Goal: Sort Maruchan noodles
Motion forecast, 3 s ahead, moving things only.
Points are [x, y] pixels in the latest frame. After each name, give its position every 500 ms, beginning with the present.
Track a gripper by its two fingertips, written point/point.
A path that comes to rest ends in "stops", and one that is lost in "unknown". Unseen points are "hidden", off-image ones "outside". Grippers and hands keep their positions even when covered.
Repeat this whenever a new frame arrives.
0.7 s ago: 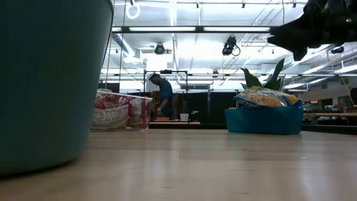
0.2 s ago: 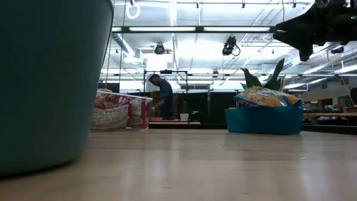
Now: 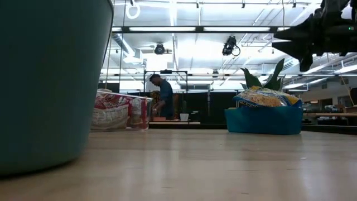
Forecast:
robot's left gripper: [50, 13]/[50, 13] [37, 14]/[37, 13] [69, 35]/[67, 35] stops
robot's right gripper: [274, 35]/[272, 44] [277, 36]/[278, 43] [276, 41]/[277, 49] stops

